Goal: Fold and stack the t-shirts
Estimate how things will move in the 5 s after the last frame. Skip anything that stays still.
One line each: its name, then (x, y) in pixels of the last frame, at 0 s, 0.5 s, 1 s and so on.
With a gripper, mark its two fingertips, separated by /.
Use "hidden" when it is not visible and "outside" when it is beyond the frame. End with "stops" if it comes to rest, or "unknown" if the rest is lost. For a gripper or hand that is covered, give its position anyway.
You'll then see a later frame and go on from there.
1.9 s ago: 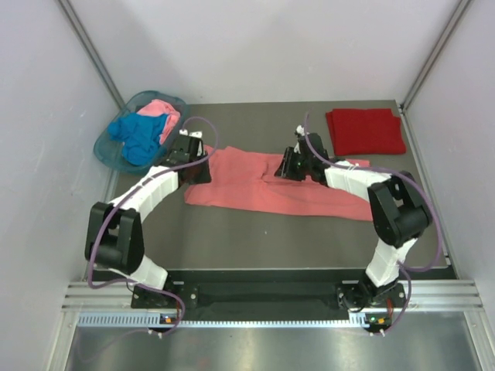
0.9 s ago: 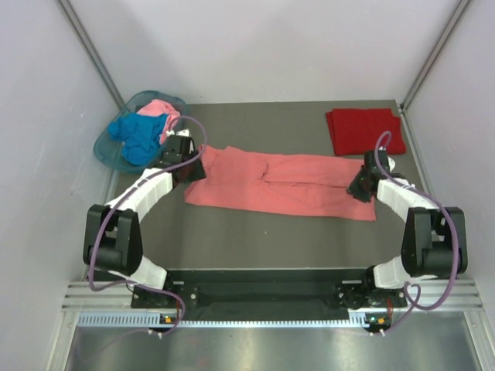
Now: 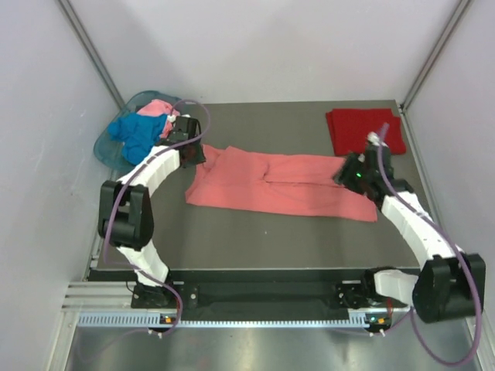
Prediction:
salmon pink t-shirt: (280, 184) (280, 184) (281, 183) (281, 181) (279, 178) (278, 175) (282, 170) (285, 168) stops
robot's left gripper: (194, 164)/(201, 162) (183, 209)/(192, 204) (192, 204)/(194, 202) (192, 185)/(192, 185) (190, 167)/(190, 167) (191, 158)/(191, 158) (200, 140)/(201, 139) (201, 140)/(205, 138) (202, 149)/(207, 147) (202, 170)/(208, 168) (202, 174)/(207, 172)
robot's right gripper: (335, 178)/(346, 183) (264, 151)/(277, 146) (262, 157)/(274, 151) (273, 151)/(280, 149) (267, 137)/(277, 137) (251, 138)/(256, 139) (268, 130)/(268, 130) (282, 124)/(287, 127) (303, 159)/(315, 159) (310, 236)/(321, 232) (315, 238)/(323, 235)

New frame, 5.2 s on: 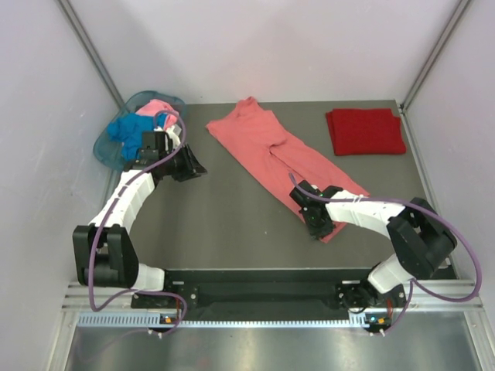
salmon pink t-shirt: (285, 168) (283, 171) (274, 183) stops
robot's left gripper: (201, 174)/(206, 171) (196, 172)/(201, 170) (185, 173)/(191, 170) (193, 167)/(199, 163) (212, 153)/(217, 149) (225, 140)/(230, 136) (228, 128)/(228, 128) (224, 126)/(226, 125) (220, 153)/(225, 151) (246, 222)/(251, 222) (237, 248)/(243, 247)
robot's right gripper: (318, 237)/(321, 236) (313, 241)/(313, 241) (264, 259)/(264, 259) (244, 226)/(255, 223) (284, 155)/(295, 155) (293, 153)/(302, 154) (295, 150)/(303, 152) (300, 159)/(309, 161) (322, 215)/(322, 215) (326, 237)/(326, 237) (319, 229)/(326, 230)

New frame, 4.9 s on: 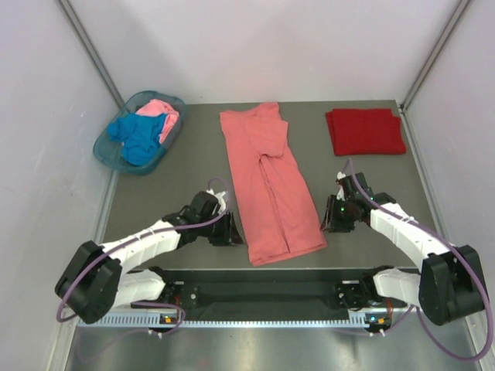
robot's left gripper: (238, 244)/(244, 243) (237, 252)/(243, 250) (237, 253)/(243, 251) (239, 254)/(245, 252) (239, 254)/(246, 252) (241, 257)/(248, 254) (247, 260)/(254, 257) (248, 260)/(254, 257) (249, 260)/(249, 260) (238, 263)/(238, 263) (236, 265)/(242, 263)
robot's right gripper: (322, 229)/(328, 230) (323, 234)/(328, 235) (324, 239)/(326, 240) (322, 233)/(322, 233) (323, 248)/(323, 248) (319, 237)/(325, 238) (319, 241)/(326, 242) (320, 243)/(327, 244) (320, 237)/(329, 239) (319, 243)/(327, 245) (313, 246)/(321, 248)

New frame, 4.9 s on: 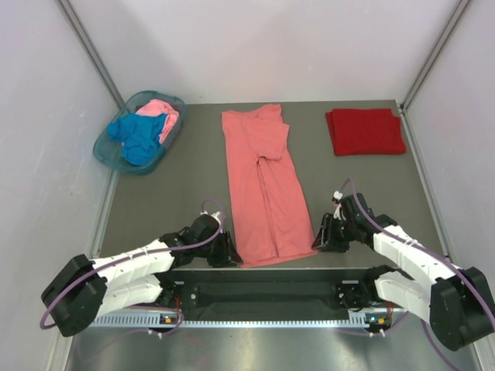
salmon pink t-shirt: (267, 187) (267, 187) (267, 187) (267, 187) (267, 185) (264, 169) (263, 159) (262, 156) stops
robot's left gripper: (236, 265)/(242, 263) (239, 265)/(244, 263) (240, 266)/(240, 266) (239, 267)/(239, 267) (243, 258)/(243, 258) (233, 205)/(233, 205) (233, 174)/(233, 174) (230, 159)/(230, 159) (228, 154)/(228, 154) (217, 150)/(219, 148) (227, 157)/(231, 155)
robot's right gripper: (313, 246)/(321, 249) (315, 248)/(321, 249) (316, 250)/(316, 250) (316, 248)/(316, 248) (316, 236)/(316, 236) (301, 196)/(301, 196) (295, 158)/(295, 158) (293, 149)/(293, 149) (291, 143)/(291, 143) (291, 142)/(298, 144) (291, 144)/(297, 144)

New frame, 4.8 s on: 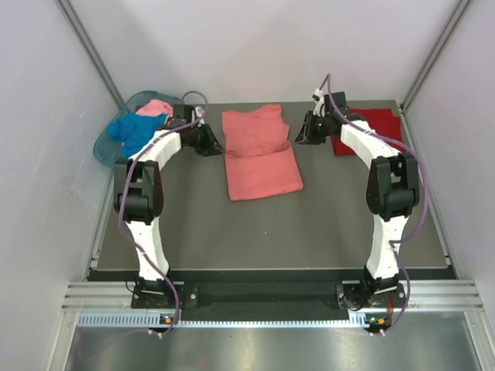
robot's right gripper: (296, 142)/(299, 143) (289, 145)/(295, 143) (292, 146)/(296, 140) (289, 144)/(291, 137) (288, 146)/(290, 137) (284, 146)/(285, 142) (286, 144)/(286, 144) (286, 142)/(286, 142) (286, 141)/(286, 141) (286, 142)/(286, 142) (291, 142)/(291, 142)

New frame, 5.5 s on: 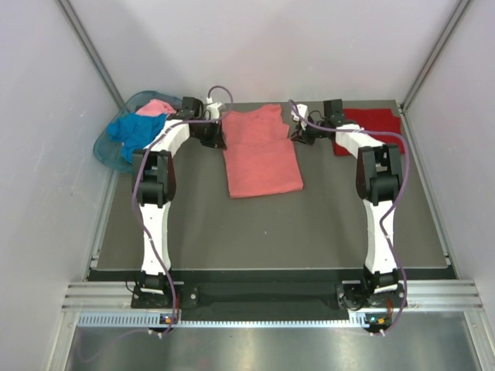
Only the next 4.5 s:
robot's left gripper: (226, 148)/(226, 148) (218, 142)/(223, 142) (249, 181)/(254, 179) (239, 196)/(245, 194) (228, 190)/(237, 188) (244, 161)/(251, 158) (229, 161)/(236, 158) (221, 190)/(230, 186) (224, 204)/(233, 199) (229, 202)/(235, 198)
robot's right gripper: (291, 140)/(291, 138) (298, 121)/(300, 119) (287, 172)/(287, 172) (292, 193)/(292, 193) (299, 192)/(299, 192) (266, 152)/(266, 152) (265, 156)/(265, 156) (281, 157)/(285, 159) (296, 188)/(309, 190) (296, 188)/(306, 190)

